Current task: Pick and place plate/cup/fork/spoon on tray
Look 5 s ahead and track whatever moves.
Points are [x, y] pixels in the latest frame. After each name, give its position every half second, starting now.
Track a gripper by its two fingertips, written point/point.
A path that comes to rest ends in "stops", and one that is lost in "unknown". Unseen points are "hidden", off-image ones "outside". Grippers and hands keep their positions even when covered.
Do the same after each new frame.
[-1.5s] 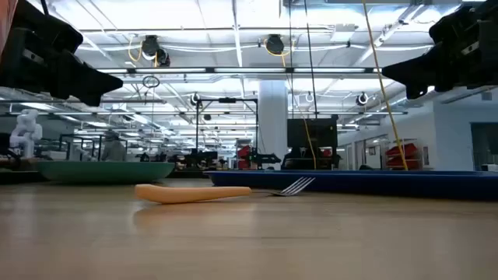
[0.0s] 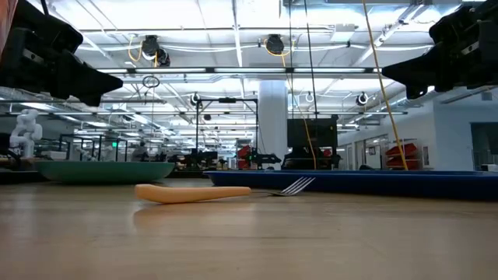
robot's left gripper: [122, 85]/[120, 83] [122, 85]/[120, 84] [122, 85]/[120, 83] [125, 67]/[123, 65] outside [132, 29]/[131, 25] [156, 44]/[157, 38] [160, 59]/[163, 55] [159, 60]/[162, 56] [156, 66]/[158, 62] [152, 72]/[154, 69]
robot's right gripper: [384, 85]/[384, 85] [384, 85]/[384, 85] [384, 83]/[384, 83] [383, 71]/[383, 71] outside/[398, 1] outside/[338, 9] [316, 85]/[316, 93] [320, 109]/[319, 119] [368, 136]/[368, 132] [313, 124]/[311, 131] [264, 132]/[250, 136]

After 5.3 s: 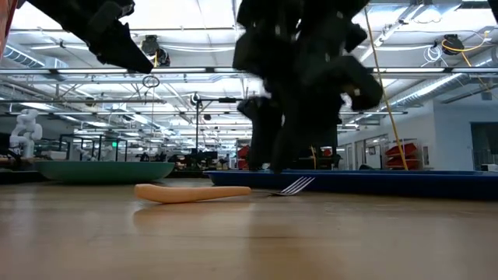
fork with orange handle: [223, 191] [223, 191] [223, 191] [230, 191] [261, 191] [292, 191] [310, 191] [310, 191] [308, 192] [306, 192] [301, 191]
robot's right gripper: [270, 170]/[252, 170] [256, 183]/[244, 181] [258, 184]/[248, 183] [260, 195]/[253, 193] [240, 168]/[240, 168] [295, 99]/[295, 99] [286, 78]/[284, 79] [309, 119]/[303, 138] [305, 187]/[299, 190] [304, 195]/[298, 194] [305, 213]/[303, 210]

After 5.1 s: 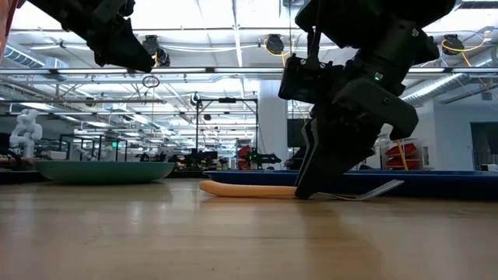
fork with orange handle: [300, 191] [286, 169] [283, 92] [373, 129] [404, 143] [446, 158] [446, 163] [447, 171] [450, 181] stops
robot's right gripper: [309, 222]/[307, 219] [300, 184]/[300, 184] [300, 91]/[299, 91] [382, 125]/[381, 125] [416, 136]/[414, 136] [450, 156]/[448, 156] [453, 164]/[450, 164] [467, 179]/[464, 179] [458, 181]/[455, 181] [461, 181]/[448, 180] [443, 165]/[428, 163]

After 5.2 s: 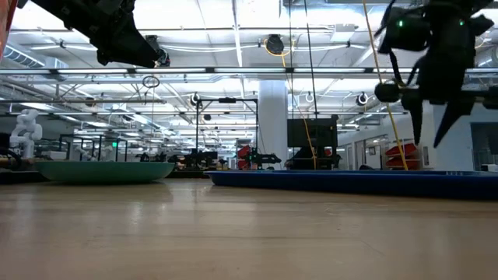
fork with orange handle: [451, 183] [451, 183] [451, 183] [451, 183] [451, 183] [451, 183] [451, 183] [450, 183] [449, 184] [440, 185] [423, 186]
blue tray: [366, 184] [366, 184] [366, 184] [366, 184] [366, 184] [366, 184] [366, 184] [362, 185] [358, 186] [347, 187] [331, 188]
robot's left gripper: [156, 66]/[159, 59] [157, 63]/[161, 56] [154, 67]/[158, 61] [154, 68]/[157, 62] [151, 72]/[154, 67] [150, 74]/[153, 69] stops
robot's right gripper: [432, 145]/[417, 143] [372, 120]/[366, 120] [370, 145]/[369, 144] [380, 159]/[380, 159] [380, 159]/[382, 159] [386, 161]/[387, 159] [397, 172]/[398, 169] [400, 175]/[400, 172] [396, 179]/[394, 177] [385, 179]/[380, 177] [355, 176]/[350, 172]

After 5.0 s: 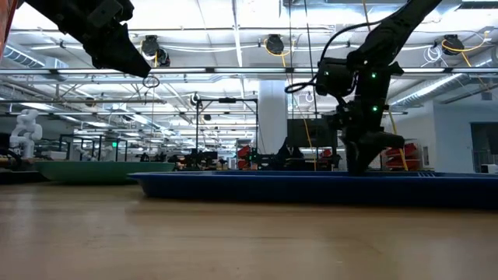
robot's left gripper: [148, 76]/[151, 71] [148, 76]/[151, 70] [148, 75]/[151, 70] [148, 74]/[151, 69] [148, 75]/[150, 70] [149, 73]/[151, 69] [164, 51]/[167, 44] [165, 49]/[168, 42] [165, 49]/[167, 43] [163, 53]/[165, 48] [163, 53]/[165, 48]
robot's right gripper: [355, 176]/[350, 172] [340, 158]/[338, 155] [422, 132]/[424, 131] [479, 154]/[482, 153] [476, 165]/[482, 164] [461, 166]/[481, 164] [465, 166]/[482, 164] [465, 167]/[480, 165] [472, 172]/[489, 169] [472, 183]/[488, 179] [460, 183]/[473, 180]

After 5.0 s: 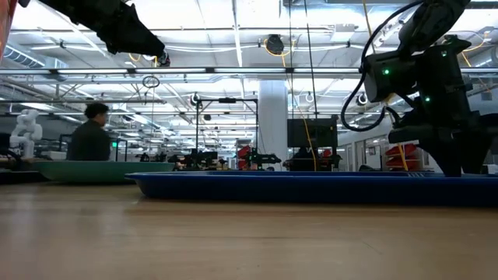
fork with orange handle: [413, 186] [392, 185] [376, 185] [369, 185] [367, 185] [364, 185] stops
blue tray: [326, 188] [313, 188] [299, 188] [292, 188] [291, 188] [288, 188] stops
robot's left gripper: [163, 53]/[165, 48] [163, 53]/[165, 48] [163, 53]/[165, 48] [163, 53]/[165, 48] [163, 53]/[165, 48] [163, 53]/[165, 48] [164, 51]/[166, 45] [158, 56]/[163, 53] [124, 103]/[127, 104] [90, 147]/[84, 148] [102, 151]/[94, 150]
robot's right gripper: [460, 183]/[473, 180] [432, 183]/[444, 182] [414, 183]/[426, 182] [407, 182]/[419, 182] [409, 183]/[422, 183] [402, 171]/[414, 172] [403, 156]/[414, 158] [299, 74]/[302, 82] [298, 73]/[300, 77] [309, 97]/[311, 99] [316, 107]/[318, 109]

